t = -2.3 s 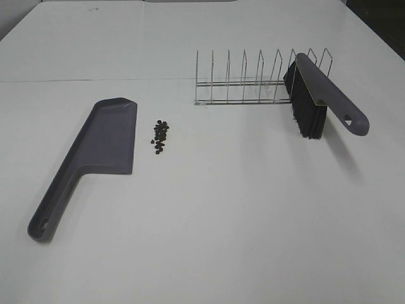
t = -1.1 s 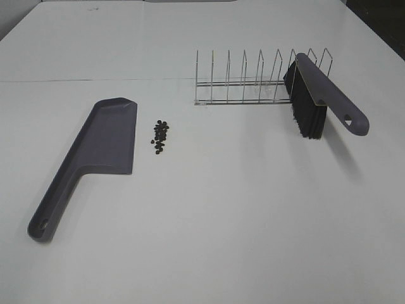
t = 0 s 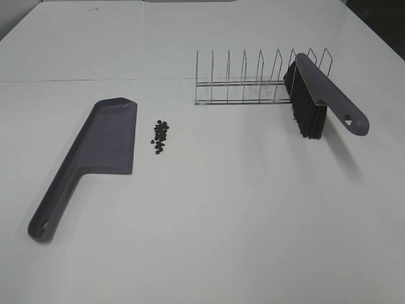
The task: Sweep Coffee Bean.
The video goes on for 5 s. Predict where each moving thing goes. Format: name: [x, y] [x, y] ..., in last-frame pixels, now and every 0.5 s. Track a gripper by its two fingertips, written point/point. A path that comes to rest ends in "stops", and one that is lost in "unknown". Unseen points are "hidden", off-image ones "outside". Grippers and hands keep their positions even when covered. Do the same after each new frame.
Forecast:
left gripper: outside outside outside outside outside outside outside [11, 182]/[61, 174] [27, 185]/[75, 181] [44, 192]/[85, 191] [50, 196]/[79, 197]

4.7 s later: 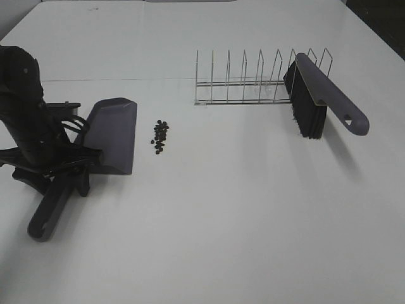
gray dustpan: [92, 156] [91, 158] [83, 129] [79, 117] [79, 117] [79, 117] [80, 117] [80, 117] [80, 117] [80, 117] [78, 120]
gray brush with black bristles: [320, 98] [320, 98] [320, 98] [320, 98] [320, 98] [320, 98] [320, 98] [320, 98] [322, 92] [332, 71] [348, 44]
left gripper: [47, 195]/[84, 196] [52, 196]/[75, 198] [41, 171]/[64, 172] [37, 160]/[61, 161] [37, 160]/[61, 161] [37, 160]/[61, 161] [37, 160]/[61, 161] [37, 160]/[61, 161] [37, 160]/[61, 161] [37, 160]/[61, 161] [34, 162]/[58, 164]
right gripper: outside outside outside outside outside outside [324, 30]/[363, 32] [306, 66]/[340, 67] [303, 83]/[331, 81] [312, 62]/[336, 58] outside

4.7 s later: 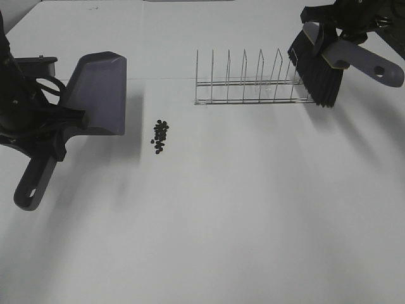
gray dustpan: [80, 117] [78, 122] [75, 131] [72, 159] [79, 171] [83, 172] stops
gray brush with black bristles: [335, 63] [354, 34] [361, 22] [305, 101] [283, 128] [248, 143] [190, 159] [135, 162] [142, 124] [209, 53] [297, 22]
pile of coffee beans: [160, 136] [160, 136] [160, 136] [160, 136] [160, 136] [160, 136] hidden [82, 155] stops
left gripper: [37, 160]/[61, 161] [33, 164]/[57, 165] [28, 171]/[53, 173] [22, 198]/[48, 200] [36, 212]/[60, 214] [39, 215]/[63, 217] stops
right gripper: [315, 55]/[337, 51] outside outside [278, 89]/[303, 84] [262, 118]/[284, 115] [227, 130]/[248, 127] [163, 148]/[185, 142] [110, 150]/[133, 145] [113, 110]/[137, 103] outside outside

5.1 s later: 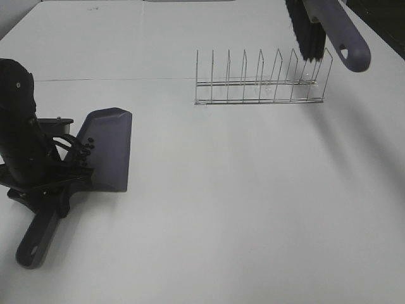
gray dustpan: [83, 172] [83, 172] [83, 172] [83, 172] [83, 172] [83, 172] [83, 172] [83, 172] [86, 168] [91, 159] [98, 151]
gray brush with black bristles: [321, 20] [335, 88] [338, 110] [339, 106] [337, 106] [328, 112] [321, 102] [316, 97] stops
pile of coffee beans: [82, 155] [82, 155] [82, 155] [82, 155] [82, 155] [82, 155] [82, 155] [82, 155] [84, 151] [86, 144] [91, 137]
left gripper: [39, 215]/[63, 217] [39, 215]/[63, 217] [39, 215]/[63, 217] [39, 215]/[63, 217] [39, 215]/[63, 217] [39, 215]/[63, 217] [39, 215]/[63, 217] [39, 215]/[63, 217] [43, 211]/[67, 212] [49, 202]/[74, 203] [58, 194]/[82, 195]
right gripper: outside [310, 76]/[334, 70] [313, 99]/[335, 94] [315, 95]/[338, 91] [315, 95]/[337, 92] [308, 102]/[330, 99] [302, 90]/[325, 88] [300, 85]/[322, 84] [301, 76]/[328, 75] [303, 60]/[340, 58] [305, 45]/[350, 43]

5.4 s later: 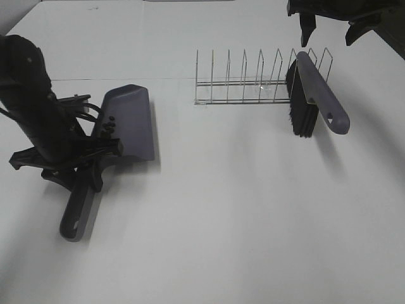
gray dustpan: [113, 148] [138, 155] stops
pile of coffee beans: [104, 136] [131, 146] [130, 150] stops
left gripper: [74, 191]/[99, 192] [98, 193]/[122, 195] [87, 174]/[130, 172] [47, 119]/[86, 122] [0, 56]/[8, 59] outside outside outside outside outside outside
right gripper: [303, 47]/[348, 46] [304, 47]/[348, 45] [308, 54]/[352, 51] [316, 58]/[364, 55] [345, 72]/[401, 68] outside outside outside outside outside outside

